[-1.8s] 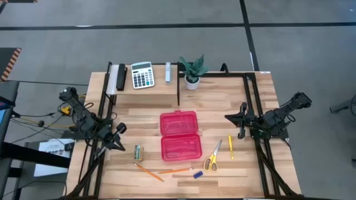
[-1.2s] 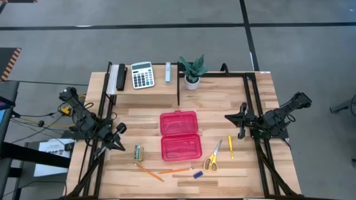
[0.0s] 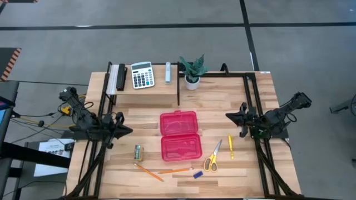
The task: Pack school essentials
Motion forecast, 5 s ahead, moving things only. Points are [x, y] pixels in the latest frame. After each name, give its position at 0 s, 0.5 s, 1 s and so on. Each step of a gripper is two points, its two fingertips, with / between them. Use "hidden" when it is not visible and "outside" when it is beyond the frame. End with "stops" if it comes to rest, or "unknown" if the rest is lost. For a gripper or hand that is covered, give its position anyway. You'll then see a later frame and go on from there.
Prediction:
robot's left gripper: [133, 131]/[133, 132] [132, 127]/[126, 136] [141, 129]/[138, 142] [158, 151]/[157, 167] [158, 150]/[157, 166] [158, 149]/[157, 164] [158, 147]/[159, 161] [158, 145]/[159, 160] stops
robot's right gripper: [226, 115]/[226, 114] [229, 110]/[229, 110] [232, 113]/[232, 113] [234, 125]/[233, 123] [218, 145]/[217, 137] [217, 156]/[215, 148] [216, 157]/[212, 151] [216, 154]/[213, 150] [214, 153]/[213, 152] [216, 156]/[216, 155] [216, 162]/[216, 161]

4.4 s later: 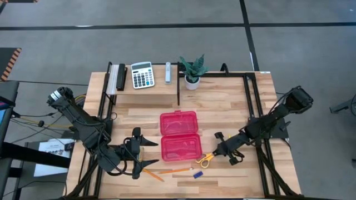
yellow-handled scissors: [210, 157] [209, 158] [207, 159] [206, 160] [206, 160] [203, 157] [202, 155] [200, 153] [195, 151] [190, 149] [186, 146]
robot's left gripper: [159, 145]/[159, 160] [159, 145]/[160, 159] [168, 140]/[170, 153] [189, 148]/[189, 161] [197, 153]/[193, 167] [197, 154]/[193, 166] [195, 158]/[194, 161] [196, 158]/[196, 158] [194, 146]/[194, 146] [184, 144]/[184, 144] [186, 144]/[186, 144]
robot's right gripper: [216, 155]/[215, 154] [218, 161]/[217, 160] [212, 162]/[211, 161] [210, 160]/[209, 158] [210, 159]/[209, 157] [207, 155]/[206, 153] [207, 155]/[206, 153] [206, 153]/[205, 151] [222, 162]/[221, 159] stops

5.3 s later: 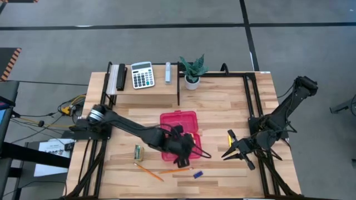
yellow highlighter: [231, 147] [231, 147] [231, 147] [231, 147] [231, 147] [231, 147] [231, 147] [231, 147] [231, 147] [225, 151] [201, 165]
robot's left gripper: [190, 147]/[190, 147] [190, 150]/[190, 150] [188, 154]/[188, 154] [187, 150]/[187, 157] [180, 158]/[180, 166] [173, 160]/[174, 170] [163, 162]/[165, 172] [159, 160]/[161, 170] [159, 159]/[161, 169] [159, 159]/[161, 169] [176, 156]/[178, 165]
robot's right gripper: [224, 161]/[223, 158] [224, 161]/[223, 158] [225, 161]/[223, 158] [224, 159]/[222, 157] [224, 153]/[224, 151] [235, 154]/[237, 152] [236, 149]/[240, 145] [231, 146]/[239, 141] [228, 147]/[231, 146] [228, 147]/[228, 147] [220, 146]/[220, 146]

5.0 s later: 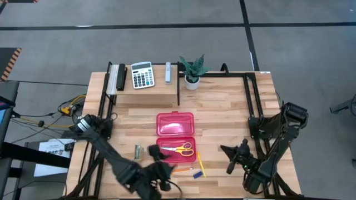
orange pencil: [176, 171] [176, 171] [176, 171] [176, 171] [176, 171] [176, 172] [177, 174] [178, 174] [179, 174] [178, 161] [179, 159]
robot's left gripper: [176, 156]/[178, 165] [194, 173]/[190, 180] [197, 169]/[192, 177] [180, 173]/[180, 180] [175, 174]/[175, 181] [173, 170]/[174, 177] [173, 173]/[173, 174] [177, 174]/[177, 174] [180, 177]/[180, 177] [174, 162]/[174, 162] [175, 157]/[175, 157]
robot's right gripper: [220, 146]/[220, 146] [222, 153]/[223, 151] [226, 160]/[228, 156] [226, 161]/[228, 157] [226, 162]/[227, 157] stops

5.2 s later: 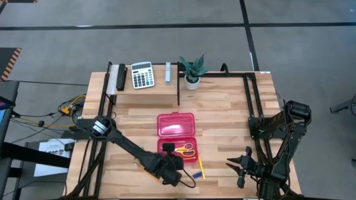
robot's left gripper: [177, 160]/[177, 160] [177, 158]/[178, 162] [173, 174]/[172, 183] [158, 180]/[157, 188] [154, 174]/[153, 182] [152, 170]/[151, 178] [150, 180]/[149, 185] [134, 179]/[136, 187] [132, 167]/[136, 174] [129, 156]/[135, 163] [131, 151]/[137, 157]

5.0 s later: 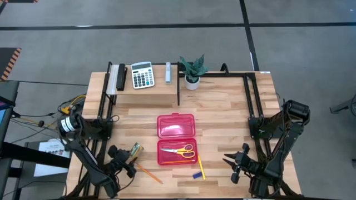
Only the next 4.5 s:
yellow and green crayon box: [136, 151] [137, 151] [139, 153] [157, 155] [173, 157] [176, 155] [173, 151] [172, 153] stops
robot's left gripper: [131, 151]/[137, 157] [134, 153]/[137, 156] [137, 156]/[139, 157] [159, 152]/[161, 154] [172, 162]/[172, 164] [169, 149]/[169, 151] [166, 150]/[165, 152] [167, 151]/[166, 154] [167, 151]/[166, 154] [170, 150]/[168, 155]

